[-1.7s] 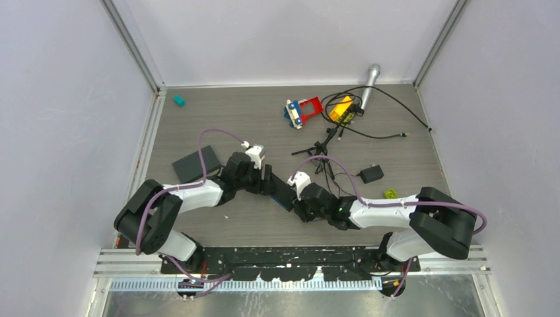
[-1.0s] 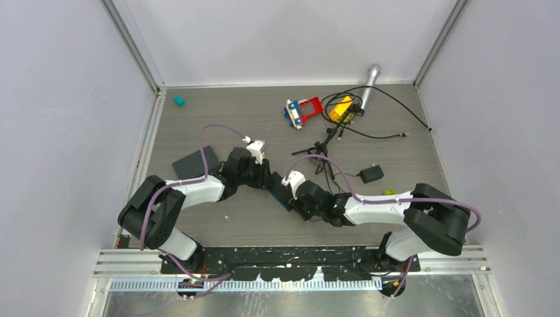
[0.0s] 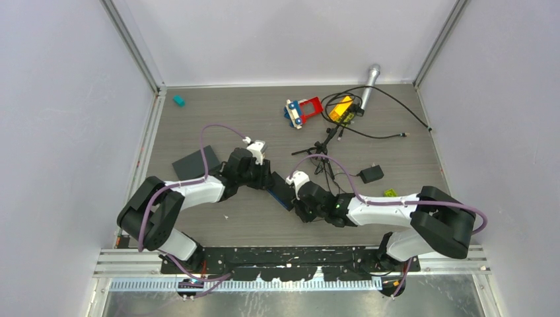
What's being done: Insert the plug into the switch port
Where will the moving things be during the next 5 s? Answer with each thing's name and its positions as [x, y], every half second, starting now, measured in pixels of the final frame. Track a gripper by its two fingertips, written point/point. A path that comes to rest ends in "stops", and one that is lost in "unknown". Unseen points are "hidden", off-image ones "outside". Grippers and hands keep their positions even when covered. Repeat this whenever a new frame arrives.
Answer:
black network switch: [280, 191] [278, 190] [275, 192] [271, 196] [266, 205] [263, 211] [263, 211] [261, 211] [268, 214] stops
robot's left gripper: [265, 178]/[274, 181] [265, 177]/[273, 179] [263, 175]/[273, 178] [229, 164]/[249, 166] [213, 184]/[234, 183] [235, 180]/[255, 183] [250, 185]/[262, 188] [261, 190]/[266, 192] [253, 192]/[259, 193] [247, 191]/[254, 192] [247, 196]/[251, 196]
robot's right gripper: [297, 212]/[301, 210] [297, 209]/[297, 209] [296, 208]/[296, 208] [291, 219]/[291, 218] [288, 217]/[295, 200] [297, 197]/[310, 191] [292, 227]/[292, 227] [282, 224]/[282, 224] [279, 196]/[279, 196] [273, 189]/[273, 189] [302, 216]/[302, 216]

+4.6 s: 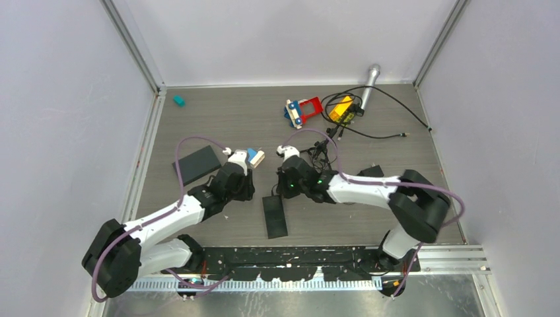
black network switch: [275, 216] [270, 217] [266, 217] [265, 214] stops
black ethernet cable: [369, 112] [369, 112] [369, 112] [369, 112] [369, 112] [369, 112] [369, 112] [369, 112] [369, 112] [364, 108] [383, 99]
robot's left gripper: [246, 188]/[253, 188] [249, 201]/[252, 201] [251, 208]/[254, 208] [249, 195]/[252, 196] [230, 172]/[244, 172] [228, 167]/[244, 168] [230, 168]/[246, 169] stops
robot's right gripper: [278, 191]/[278, 191] [302, 221]/[302, 221] [278, 213]/[278, 213] [278, 203]/[278, 203] [291, 189]/[299, 188] [347, 158]/[363, 164] [363, 129]/[377, 139] [368, 121]/[376, 138] [370, 128]/[374, 144] [376, 122]/[377, 123] [429, 33]/[430, 33]

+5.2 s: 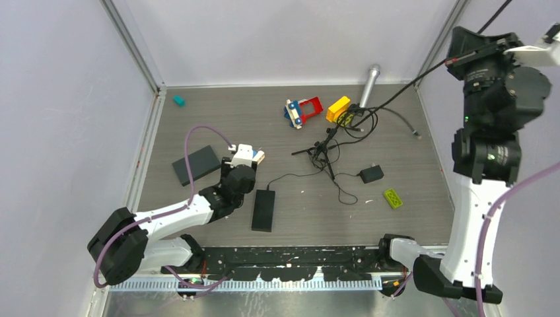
black ethernet cable: [398, 95] [375, 140] [350, 164] [325, 187] [318, 190] [316, 188] [316, 188] [315, 187] [313, 186] [306, 186] [304, 187]
robot's left gripper: [231, 169]/[247, 171] [232, 168]/[247, 170] [231, 169]/[247, 171] [219, 177]/[236, 178] [232, 174]/[251, 177] [263, 174]/[273, 187] [274, 170]/[282, 182] [282, 168]/[287, 177] [278, 163]/[280, 165] [247, 170]/[249, 171] [239, 176]/[241, 177]
robot's right gripper: [457, 30]/[457, 30] [406, 94]/[407, 94] [311, 176]/[312, 176] [308, 206]/[308, 205] [308, 198]/[308, 197] [302, 195]/[302, 195] [296, 194]/[296, 194] [290, 196]/[290, 196] [294, 186]/[308, 176] [319, 162]/[338, 163] [316, 163]/[334, 170]

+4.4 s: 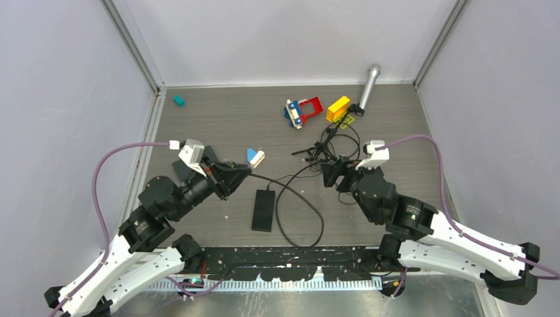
black network switch: [263, 210] [265, 210] [267, 210] [269, 210] [271, 210] [272, 210] [274, 210] [276, 210] [278, 210] stops
black ethernet cable: [306, 186] [304, 187] [303, 188] [301, 189] [299, 190] [297, 191] [296, 192] [294, 194] [292, 195] stops
robot's left gripper: [249, 166]/[251, 167] [239, 175]/[242, 176] [238, 177]/[240, 178] [239, 178]/[241, 179] [240, 178]/[242, 179] [237, 179]/[239, 180] [237, 181]/[240, 182] [239, 181]/[241, 183] [239, 181]/[242, 182] [236, 182]/[238, 183] [231, 185]/[233, 186]
robot's right gripper: [322, 165]/[341, 164] [320, 162]/[338, 168] [303, 154]/[322, 159] [311, 161]/[318, 162] [323, 153]/[323, 153] [323, 165]/[339, 167] [322, 163]/[342, 166] [314, 171]/[331, 178] [324, 173]/[324, 173] [341, 153]/[341, 153] [325, 166]/[325, 166]

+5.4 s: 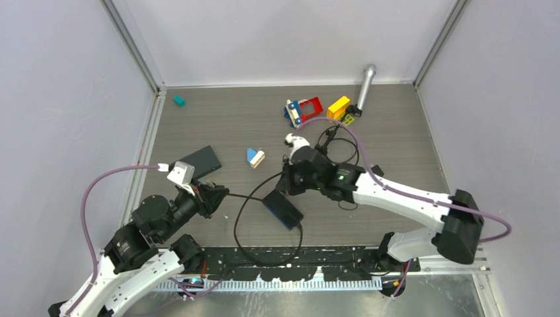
black network switch: [283, 209] [283, 205] [283, 202] [283, 198] [283, 194] [283, 190] [284, 186] [284, 182] [284, 179] [284, 175] [284, 171]
black ethernet cable: [287, 198] [286, 198] [285, 198] [284, 198] [282, 199] [281, 199] [280, 199] [279, 199] stops
black power adapter: [371, 173] [368, 173] [365, 173] [362, 173] [359, 172] [356, 172] [352, 172] [349, 172] [346, 171] [343, 171] [340, 171]
robot's right gripper: [279, 187]/[279, 187] [251, 178]/[268, 171] [318, 166]/[337, 169] [313, 161]/[329, 169] [314, 162]/[320, 165] [321, 166]/[321, 166] [330, 151]/[330, 151] [336, 129]/[336, 129] [345, 103]/[345, 103] [346, 52]/[346, 52] [345, 46]/[345, 46]

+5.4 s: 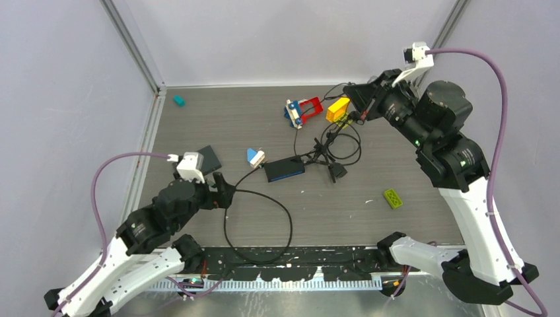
black power adapter: [338, 171] [337, 170] [336, 169] [335, 168] [334, 167] [334, 165] [333, 164] [332, 163] stops
black mini tripod: [326, 146] [325, 145] [325, 144] [325, 143] [325, 142] [325, 141] [325, 139] [324, 138] stops
robot's left gripper: [209, 184]/[234, 186] [230, 136]/[257, 151] [298, 119]/[314, 146] [331, 142]/[334, 168] [347, 153]/[347, 154] [333, 88]/[334, 89] [337, 88]/[337, 88] [335, 91]/[335, 92] [311, 111]/[318, 132] [289, 138]/[298, 157] [279, 147]/[290, 166]
robot's right gripper: [347, 87]/[347, 87] [338, 109]/[338, 109] [335, 159]/[335, 159] [330, 161]/[330, 161] [331, 163]/[333, 159] [353, 151]/[375, 143] [323, 130]/[344, 121] [308, 133]/[318, 126] [317, 114]/[317, 114] [325, 102]/[325, 102] [329, 89]/[329, 89]

